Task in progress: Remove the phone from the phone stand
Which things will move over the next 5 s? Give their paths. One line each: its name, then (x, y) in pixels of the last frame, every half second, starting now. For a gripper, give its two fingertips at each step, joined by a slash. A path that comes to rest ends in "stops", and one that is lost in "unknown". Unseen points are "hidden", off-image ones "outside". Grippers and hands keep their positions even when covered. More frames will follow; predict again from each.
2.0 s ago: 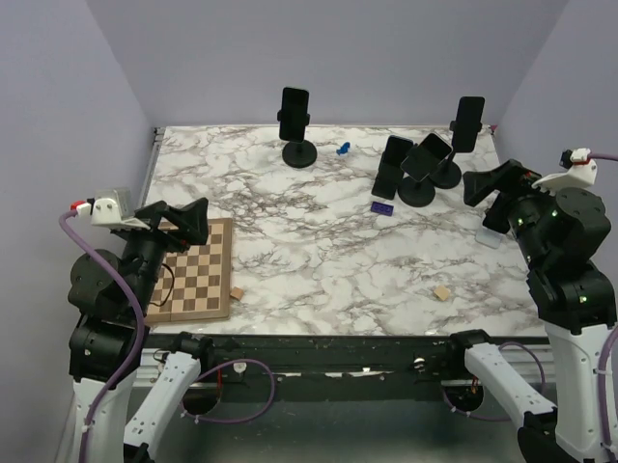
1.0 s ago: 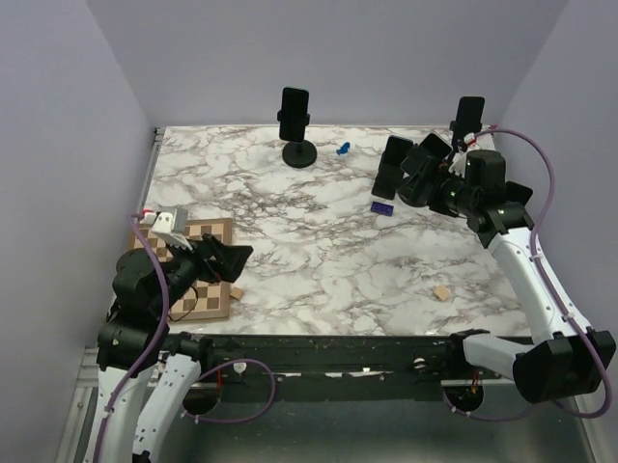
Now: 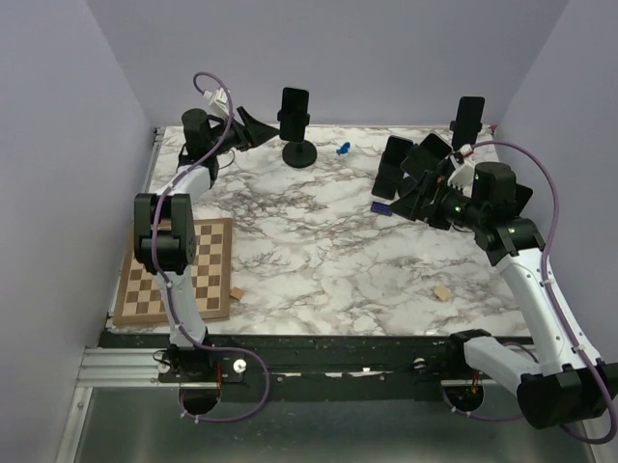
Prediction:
black phone with teal edge: (294, 114) (294, 114) (294, 115) (293, 120) (293, 148) (298, 204) (293, 224) stops
black round-base clamp phone stand: (297, 141) (297, 141) (297, 142) (294, 147) (295, 178) (300, 227) (295, 242) stops
robot's left gripper: (265, 132)/(276, 129) (270, 130)/(275, 125) (292, 129)/(294, 126) (291, 140)/(291, 140) (295, 168)/(295, 168) (302, 237)/(302, 237) (297, 250)/(298, 250) (289, 256)/(294, 259) (252, 258)/(273, 259) (230, 257)/(256, 252) (227, 261)/(254, 256)
robot's right gripper: (391, 206)/(413, 213) (390, 208)/(411, 215) (389, 203)/(411, 210) (392, 205)/(414, 210) (391, 216)/(413, 220) (343, 242)/(373, 243) (296, 247)/(329, 244) (282, 227)/(319, 221) (276, 216)/(313, 209) (279, 211)/(316, 205) (277, 211)/(313, 205)

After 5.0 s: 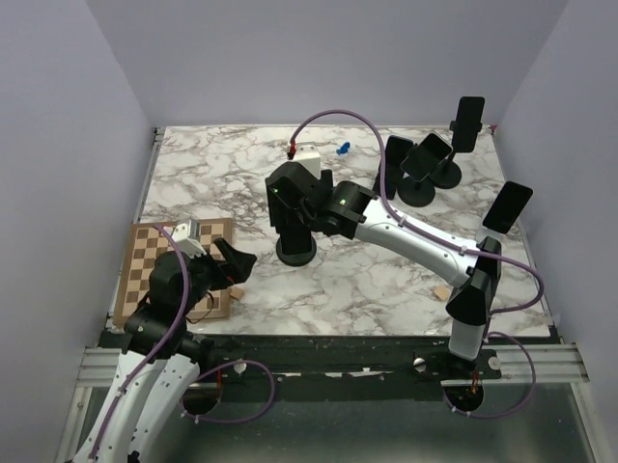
black phone with teal edge: (293, 220) (293, 220) (293, 222) (293, 228) (293, 237) (294, 238) (294, 239) (293, 242) (289, 243) (289, 243) (295, 238)
black round-base clamp phone stand: (295, 243) (295, 243) (295, 244) (293, 248) (291, 257) (291, 258) (291, 258) (289, 260) (285, 261) stops
robot's left gripper: (228, 261)/(254, 256) (240, 259)/(266, 258) (247, 255)/(271, 254) (265, 253)/(277, 255) (272, 249)/(281, 252) (278, 245)/(285, 248) (282, 247)/(286, 249) (279, 249)/(283, 252) (274, 250)/(277, 252) stops
robot's right gripper: (277, 211)/(313, 205) (278, 214)/(312, 208) (279, 214)/(307, 208) (278, 228)/(306, 219) (275, 236)/(302, 227) (274, 236)/(301, 227) (276, 236)/(301, 225) (276, 234)/(302, 224) (273, 238)/(296, 223) (273, 245)/(290, 226) (273, 238)/(290, 224)

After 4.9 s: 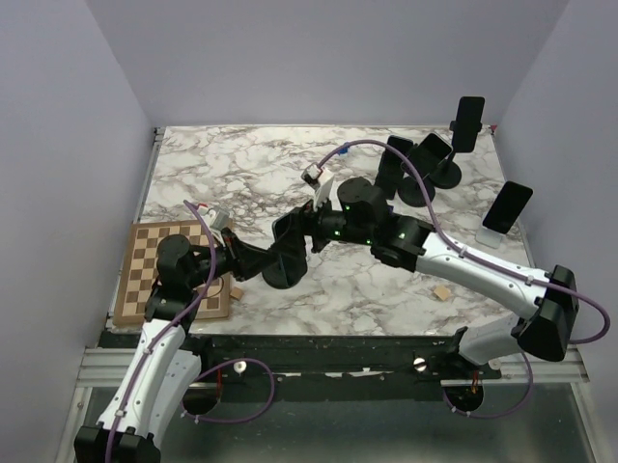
black phone with teal edge: (290, 243) (317, 217) (341, 221) (349, 227) (360, 234) (372, 239) (377, 243) (321, 203) (268, 168) (243, 175) (235, 181)
robot's left gripper: (273, 253)/(277, 255) (259, 255)/(274, 259) (253, 252)/(270, 267) (308, 250)/(325, 264) (346, 247)/(353, 252) (366, 252)/(367, 254) (374, 256)/(374, 256) (320, 220)/(320, 220) (266, 174)/(266, 174) (244, 182)/(244, 182) (235, 188)/(235, 188)
robot's right gripper: (273, 245)/(289, 230) (301, 205)/(327, 200) (327, 207)/(355, 207) (336, 212)/(362, 213) (351, 218)/(376, 220) (356, 226)/(380, 227) (366, 229)/(396, 230) (387, 213)/(418, 217) (380, 209)/(415, 213) (372, 219)/(407, 220) (365, 227)/(401, 227)

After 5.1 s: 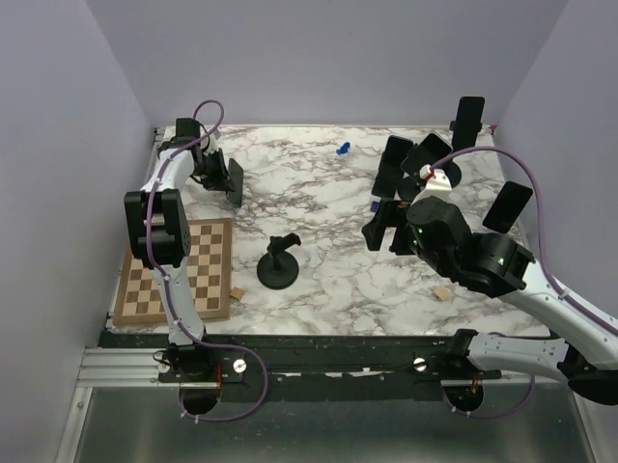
black phone: (426, 156) (426, 156) (426, 156) (426, 156) (426, 156) (426, 156) (426, 156) (426, 156) (426, 156) (427, 158) (419, 173)
black round-base phone stand: (418, 179) (418, 179) (418, 179) (418, 179) (418, 179) (418, 179) (418, 179) (418, 179) (418, 179) (420, 181) (414, 196)
robot's left gripper: (234, 189)/(234, 189) (230, 192)/(232, 192) (224, 196)/(233, 193) (224, 182)/(241, 178) (243, 168)/(269, 172) (268, 172)/(293, 183) (274, 174)/(299, 187) (277, 175)/(302, 189) stops
robot's right gripper: (365, 227)/(401, 227) (370, 226)/(405, 228) (371, 227)/(405, 230) (362, 229)/(398, 230) (374, 194)/(407, 203) (401, 162)/(431, 177) (406, 147)/(436, 163) (424, 141)/(451, 160) (422, 137)/(448, 153) (422, 143)/(445, 156) (433, 160)/(458, 173)

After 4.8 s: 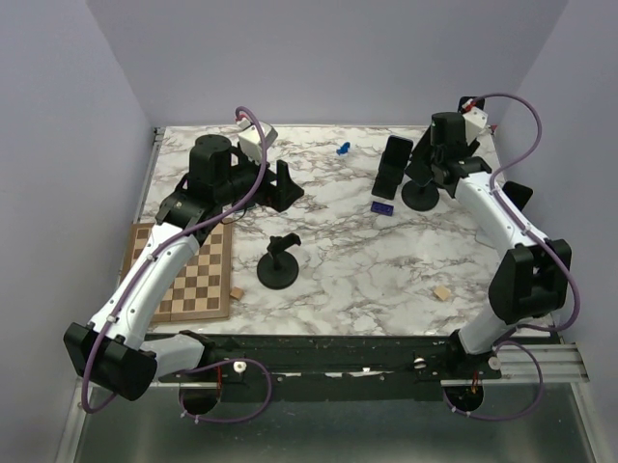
black phone: (428, 161) (407, 192) (383, 222) (381, 223) (379, 224) (378, 225) (378, 225) (378, 225) (380, 226) stops
black round-base phone stand: (422, 184) (401, 215) (376, 245) (375, 246) (374, 247) (373, 248) (373, 248) (373, 248) (374, 249) stops
robot's left gripper: (279, 176)/(303, 190) (280, 177)/(304, 191) (277, 189)/(301, 211) (299, 228)/(316, 251) (343, 240)/(361, 256) (348, 233)/(363, 251) (360, 235)/(369, 246) (366, 236)/(370, 241) stops
robot's right gripper: (426, 148)/(449, 161) (432, 179)/(458, 190) (373, 219)/(399, 220) (366, 225)/(392, 223) (369, 222)/(396, 220) (365, 224)/(392, 221) (365, 225)/(392, 221) (365, 225)/(392, 221) (367, 224)/(396, 222) (368, 221)/(399, 220) (368, 217)/(395, 215)

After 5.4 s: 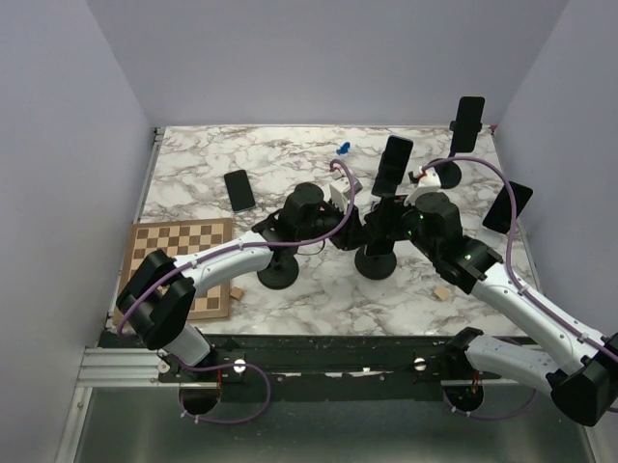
black phone: (382, 229) (381, 231) (380, 231) (380, 231) (380, 233) (379, 235) (367, 253) (365, 244) (367, 231) (371, 228) (372, 226)
black round-base phone stand: (377, 253) (375, 255) (374, 255) (374, 255) (373, 255) (373, 256) (368, 275) (363, 265) (360, 251) (362, 248) (363, 247)
robot's left gripper: (370, 235)/(375, 239) (368, 234)/(378, 243) (368, 236)/(376, 244) (370, 235)/(377, 243) (372, 237)/(379, 243) (372, 241)/(375, 246) (360, 250)/(361, 256) (357, 248)/(360, 254) (358, 233)/(364, 237) (349, 230)/(367, 242) (340, 238)/(361, 259)
robot's right gripper: (369, 214)/(395, 213) (371, 220)/(396, 219) (370, 222)/(395, 221) (370, 223)/(395, 222) (370, 222)/(395, 222) (368, 227)/(393, 223) (367, 242)/(368, 241) (364, 234)/(390, 228) (370, 221)/(400, 222) (369, 211)/(401, 207) (355, 217)/(388, 210)

